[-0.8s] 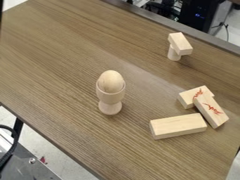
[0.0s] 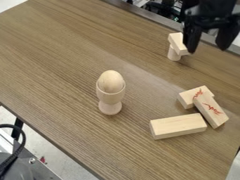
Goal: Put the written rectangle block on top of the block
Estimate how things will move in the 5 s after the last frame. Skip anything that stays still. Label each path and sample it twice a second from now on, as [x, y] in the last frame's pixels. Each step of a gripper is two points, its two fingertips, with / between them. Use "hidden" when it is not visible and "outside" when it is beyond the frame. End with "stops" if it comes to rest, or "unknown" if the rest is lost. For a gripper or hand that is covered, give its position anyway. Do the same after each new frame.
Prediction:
wooden block with red writing: [211, 110] [211, 110] [211, 111] [213, 112] [215, 113] [219, 80] [216, 44] [199, 38] [194, 34] [191, 31] [189, 31]
black robot gripper: [192, 52]/[223, 50] [200, 87]/[230, 86] [205, 110]/[234, 109] [206, 114]/[232, 113] [207, 118]/[229, 117] [211, 86]/[232, 83] [209, 50]/[229, 45] [195, 44]/[212, 39] [189, 40]/[206, 35] [186, 37]/[203, 32] [184, 36]/[201, 32]

